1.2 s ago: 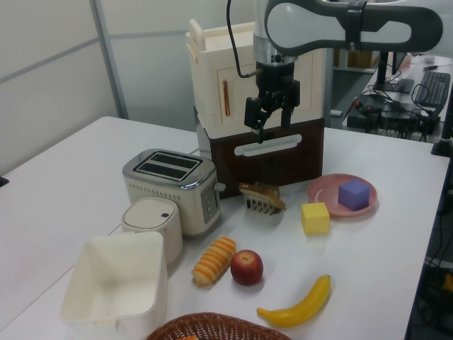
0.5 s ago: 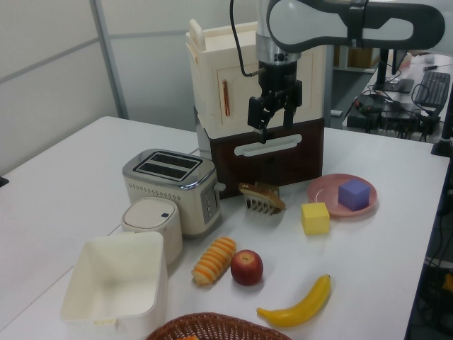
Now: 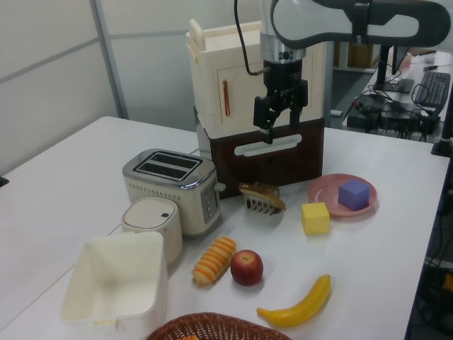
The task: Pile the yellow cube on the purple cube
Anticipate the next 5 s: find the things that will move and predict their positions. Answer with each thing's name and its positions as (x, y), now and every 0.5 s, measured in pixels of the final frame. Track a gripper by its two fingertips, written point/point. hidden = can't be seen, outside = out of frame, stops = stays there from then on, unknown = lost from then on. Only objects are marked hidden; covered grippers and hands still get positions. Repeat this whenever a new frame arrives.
yellow cube: (315, 218) (315, 218) (315, 218) (315, 218) (315, 218) (315, 218) (318, 218) (319, 213) (318, 194) (336, 170) (368, 161)
gripper: (294, 129)/(269, 143) (304, 148)/(274, 159) (316, 177)/(284, 183) (330, 182)/(298, 185) (333, 196)/(301, 200) (335, 203)/(303, 208) (336, 207)/(306, 214) (329, 210)/(309, 215) (323, 187)/(303, 190) (347, 159)/(327, 162) (376, 152)/(358, 158)

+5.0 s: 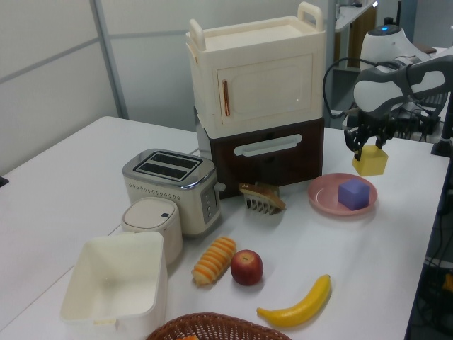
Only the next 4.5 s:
yellow cube: (370, 161) (362, 172) (359, 174) (357, 175) stops
gripper: (377, 153)/(359, 159) (367, 164)/(351, 170) (364, 165)/(348, 171) (363, 167)/(347, 173) (368, 164)/(343, 174) (366, 162)/(341, 172) (342, 133)/(314, 140) (299, 124)/(270, 137) (279, 144)/(252, 161) (284, 138)/(257, 154)

